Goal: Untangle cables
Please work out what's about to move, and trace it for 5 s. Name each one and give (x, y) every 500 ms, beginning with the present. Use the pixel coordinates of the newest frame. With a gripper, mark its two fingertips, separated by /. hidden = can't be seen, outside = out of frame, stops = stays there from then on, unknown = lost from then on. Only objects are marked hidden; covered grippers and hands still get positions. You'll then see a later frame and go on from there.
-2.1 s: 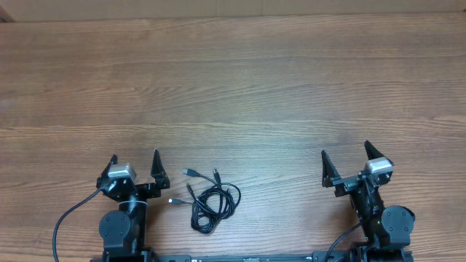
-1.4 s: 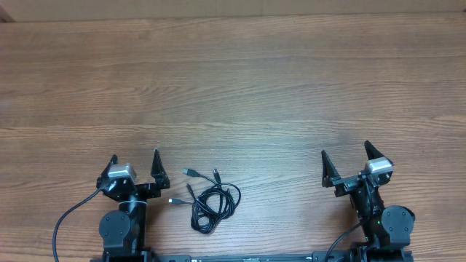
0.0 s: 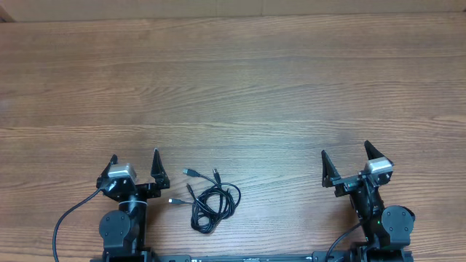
robot's left gripper: (117, 156)/(155, 151) (116, 158)/(154, 153) (114, 162)/(153, 156) (113, 160)/(153, 154) (117, 154)/(155, 148) (119, 152)/(157, 147) (126, 147)/(162, 144) (158, 141)/(189, 151) (184, 142)/(211, 162) (200, 157)/(222, 184) (199, 159)/(220, 186)

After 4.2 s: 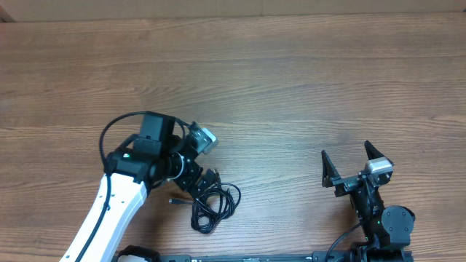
tangled black cable bundle: (211, 203) (211, 203) (211, 203) (211, 203) (211, 203) (211, 203) (214, 200) (223, 185) (229, 165) (230, 158) (230, 158)
robot's left gripper: (193, 155)/(216, 179) (199, 156)/(221, 183) (204, 164)/(224, 194) (211, 176)/(227, 205) (211, 185)/(225, 212) (208, 182)/(219, 206) (212, 186)/(216, 196) (221, 176)/(222, 177) (222, 135)/(226, 137) (205, 132)/(236, 143) (201, 146)/(230, 153)

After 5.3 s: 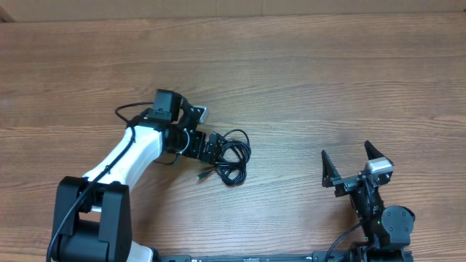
robot's left gripper: (194, 145)/(221, 151) (181, 153)/(210, 159) (189, 147)/(218, 157) (189, 144)/(219, 153) (209, 139)/(236, 151) (212, 142)/(239, 154) (212, 147)/(238, 160) (213, 148)/(237, 160) (199, 155)/(226, 166) (194, 167)/(222, 177) (189, 151)/(220, 162)
robot's right gripper: (325, 151)/(363, 142) (325, 151)/(363, 142) (324, 151)/(363, 142) (325, 151)/(363, 142) (325, 151)/(363, 142) (325, 151)/(363, 142) (323, 152)/(359, 143) (329, 152)/(364, 147) (306, 134)/(332, 131) (294, 132)/(313, 133) (276, 150)/(290, 161)

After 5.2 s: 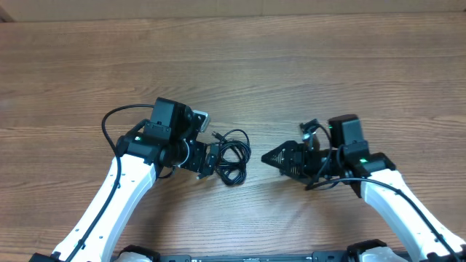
tangled black cable bundle: (230, 158) (230, 158) (230, 158) (230, 158) (230, 158) (230, 156) (229, 153) (231, 151) (238, 139) (243, 135) (245, 134)
robot's left gripper: (187, 149)/(219, 159) (185, 140)/(218, 143) (185, 140)/(218, 142) (183, 140)/(217, 141) (183, 140)/(217, 141) (182, 140)/(216, 142) (182, 140)/(216, 142) (180, 143)/(214, 144) (180, 143)/(214, 145) (190, 133)/(223, 143) (198, 141)/(229, 153)
robot's right gripper: (263, 160)/(279, 170) (248, 161)/(269, 173) (236, 169)/(258, 179) (228, 172)/(250, 181) (228, 171)/(247, 182) (235, 175)/(239, 177) (234, 171)/(238, 173) (233, 172)/(233, 172) (245, 153)/(245, 153) (262, 151)/(262, 151) (268, 144)/(268, 144)

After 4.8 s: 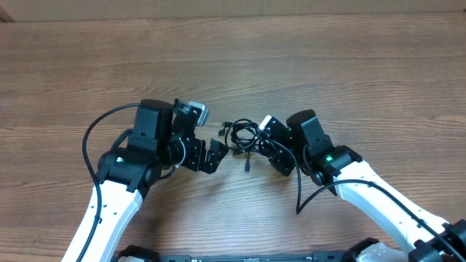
tangled black cable bundle: (244, 138) (246, 127) (238, 116) (238, 124) (233, 127) (229, 130) (235, 131) (245, 131) (249, 127) (252, 123) (247, 124)
robot's left gripper: (196, 137)/(227, 149) (198, 145)/(229, 152) (196, 137)/(228, 139) (203, 127)/(230, 126) (206, 127)/(227, 126) (216, 126)/(216, 126) (221, 129)/(222, 129) (236, 136)/(236, 136) (235, 150)/(236, 150) (206, 145)/(234, 155) (194, 131)/(225, 142)
robot's right gripper: (267, 147)/(267, 147) (266, 137)/(266, 137) (253, 132)/(253, 132) (252, 141)/(252, 141) (242, 147)/(243, 147) (239, 149)/(239, 149) (248, 149)/(248, 149) (264, 146)/(264, 146) (268, 143)/(268, 143) (270, 141)/(270, 141) (264, 144)/(264, 144)

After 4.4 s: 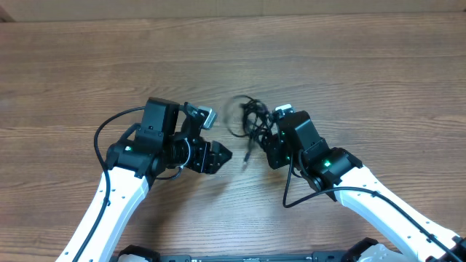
tangled black cable bundle: (253, 123) (248, 124) (243, 125) (237, 130) (236, 133) (236, 133) (236, 133) (238, 135) (238, 136) (238, 138) (236, 143)
robot's left gripper: (210, 148)/(231, 155) (199, 130)/(230, 142) (181, 129)/(213, 141) (194, 124)/(219, 142) (195, 118)/(215, 133) (203, 124)/(207, 127) (198, 123)/(198, 123) (182, 139)/(197, 129) (189, 133)/(215, 129) (196, 120)/(219, 136) (182, 113)/(202, 127)
robot's right gripper: (269, 141)/(269, 141) (265, 144)/(265, 144) (262, 139)/(262, 139) (259, 146)/(259, 146) (258, 150)/(258, 150) (258, 150)/(258, 150) (258, 150)/(258, 150) (258, 150)/(259, 150) (259, 150)/(259, 150) (259, 149)/(259, 149) (256, 155)/(256, 155)

